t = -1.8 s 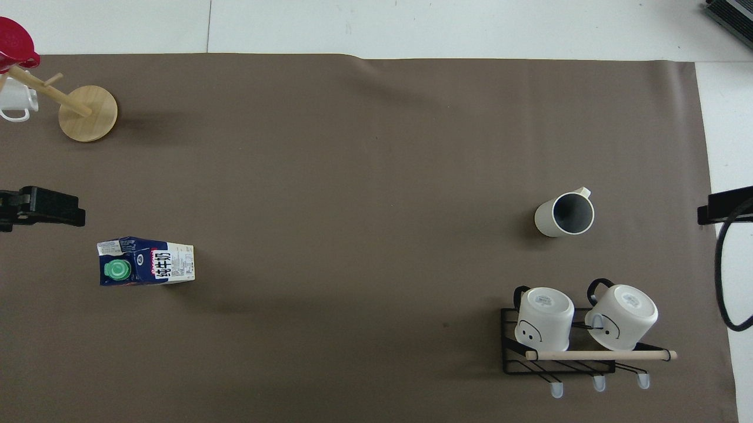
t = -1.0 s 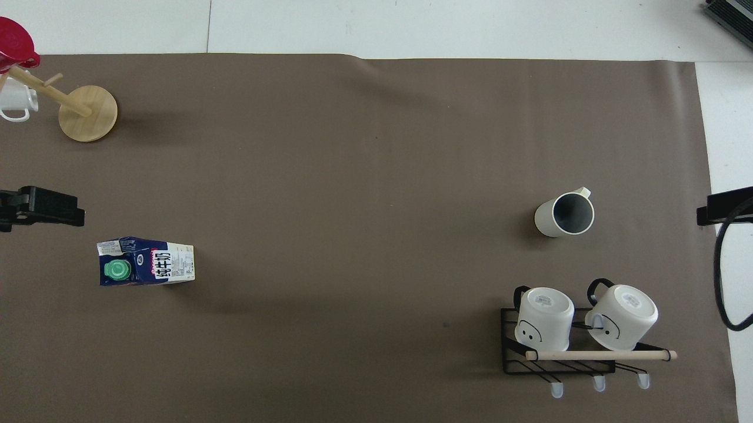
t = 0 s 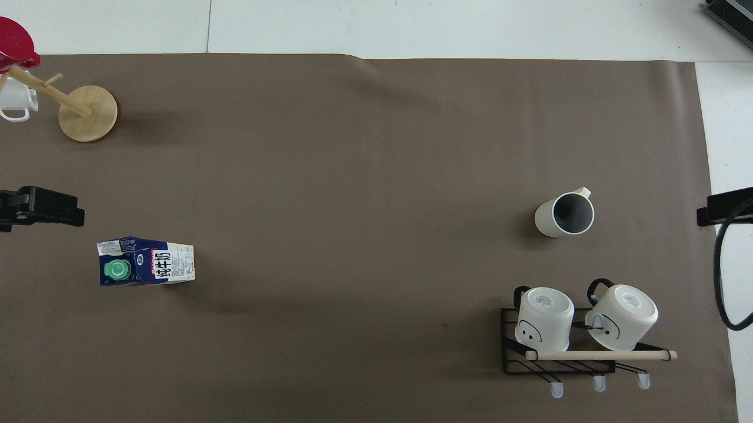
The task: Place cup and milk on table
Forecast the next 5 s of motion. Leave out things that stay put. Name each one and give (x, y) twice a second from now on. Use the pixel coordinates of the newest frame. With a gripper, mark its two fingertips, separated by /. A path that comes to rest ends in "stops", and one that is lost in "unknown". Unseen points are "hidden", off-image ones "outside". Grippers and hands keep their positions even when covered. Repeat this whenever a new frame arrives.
robot's left gripper: (76, 217)/(7, 223) (76, 217)/(7, 223) (76, 217)/(7, 223) (76, 217)/(7, 223) (76, 217)/(7, 223) (75, 217)/(6, 224) (73, 219)/(5, 226) (76, 227)/(7, 234) (82, 236)/(14, 242) (93, 265)/(28, 271) (100, 264)/(36, 269)
robot's right gripper: outside/(704, 217) outside/(704, 218) outside/(707, 220) outside/(692, 217) (668, 196)/(609, 196) (599, 203)/(551, 206) (581, 212)/(537, 217) (573, 214)/(530, 220) (558, 217)/(542, 219) (551, 218)/(549, 218) (558, 218)/(556, 218)

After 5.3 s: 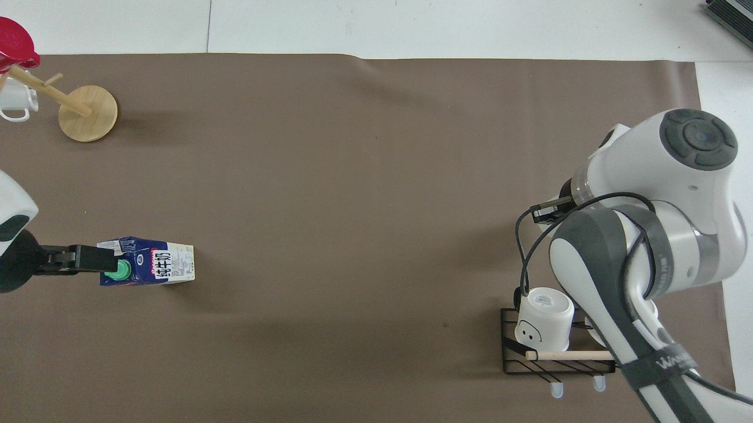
robot's left gripper: (110, 263)/(48, 267) (120, 264)/(60, 269) (127, 264)/(68, 269) (134, 265)/(77, 269) (138, 259)/(83, 263) (147, 261)/(94, 266) (152, 261)/(100, 265) (148, 259)/(95, 263) (149, 260)/(99, 262) (144, 260)/(108, 262) (140, 258)/(109, 259)
robot's right gripper: (551, 217)/(549, 218) (492, 231)/(490, 232) (434, 246)/(432, 246) (394, 255)/(393, 255) (391, 257)/(389, 257) (392, 259)/(390, 259) (389, 261)/(387, 261) (400, 261)/(376, 260) (415, 250)/(367, 248) (469, 232)/(417, 229) (590, 224)/(532, 222)

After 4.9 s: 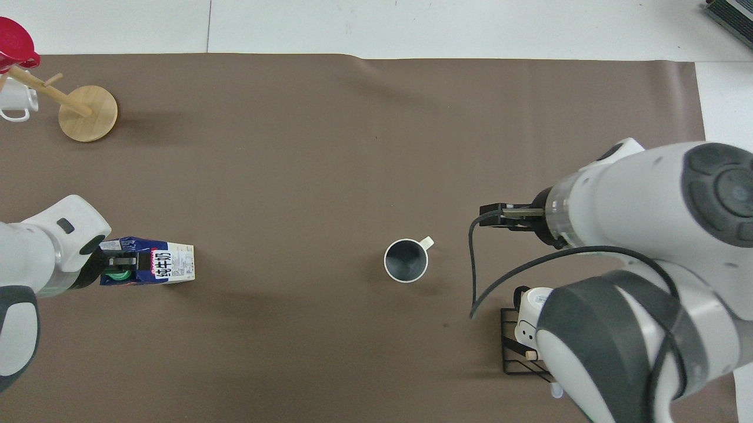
blue milk carton with green cap: (146, 261) (139, 251) (180, 251) (223, 250) (270, 255) (305, 257) (325, 254) (331, 251) stops
robot's left gripper: (143, 260)/(109, 261) (132, 251)/(101, 251) (174, 248)/(142, 250) (222, 248)/(189, 251) (269, 252)/(238, 255) (311, 256)/(282, 260) (331, 250)/(303, 254) (342, 248)/(305, 254) (347, 238)/(295, 246) (292, 219)/(231, 227) (179, 203)/(110, 206)
robot's right gripper: (550, 223)/(493, 220) (666, 232)/(606, 229) (711, 228)/(649, 222) outside/(687, 206) outside/(696, 206) outside/(695, 215) outside/(691, 222) stops

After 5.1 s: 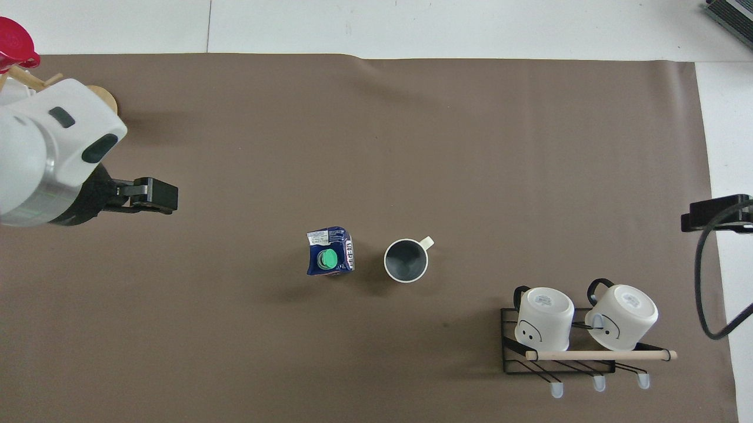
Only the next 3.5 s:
robot's left gripper: (165, 205)/(95, 207) (104, 205)/(32, 208) (102, 205)/(30, 208) (95, 204)/(22, 208) (92, 204)/(19, 208) (89, 204)/(15, 209) (75, 203)/(2, 210) (89, 204)/(16, 209)

